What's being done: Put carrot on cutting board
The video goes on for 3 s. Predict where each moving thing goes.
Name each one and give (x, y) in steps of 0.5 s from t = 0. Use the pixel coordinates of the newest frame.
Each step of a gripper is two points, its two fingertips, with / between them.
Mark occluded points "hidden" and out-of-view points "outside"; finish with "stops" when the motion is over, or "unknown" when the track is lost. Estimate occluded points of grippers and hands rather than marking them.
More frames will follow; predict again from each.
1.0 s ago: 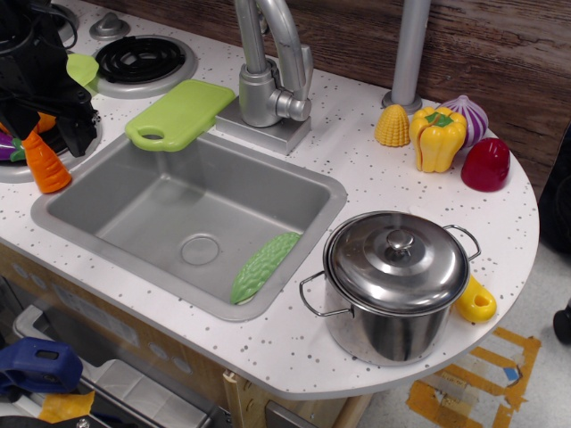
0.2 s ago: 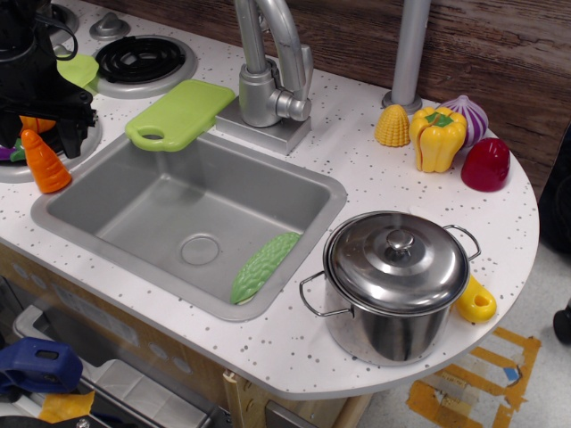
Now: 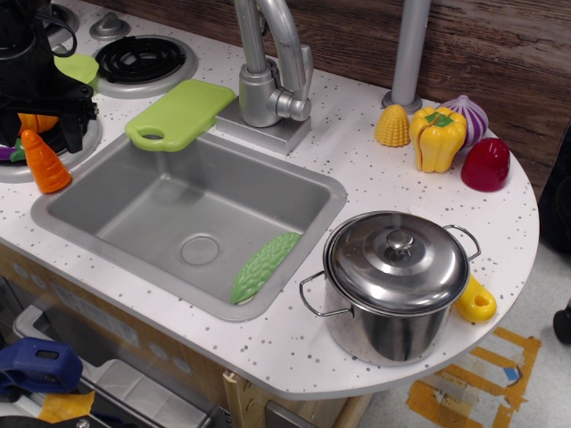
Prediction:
orange toy carrot: (46, 165) (46, 165) (46, 165) (42, 168) (37, 172) (66, 145) (94, 117)
black robot gripper: (10, 146)/(73, 153) (8, 154)/(71, 153) (7, 170)/(68, 164) (13, 185)/(67, 179) (23, 199)/(66, 193) (54, 167)/(95, 167) (84, 136)/(123, 141)

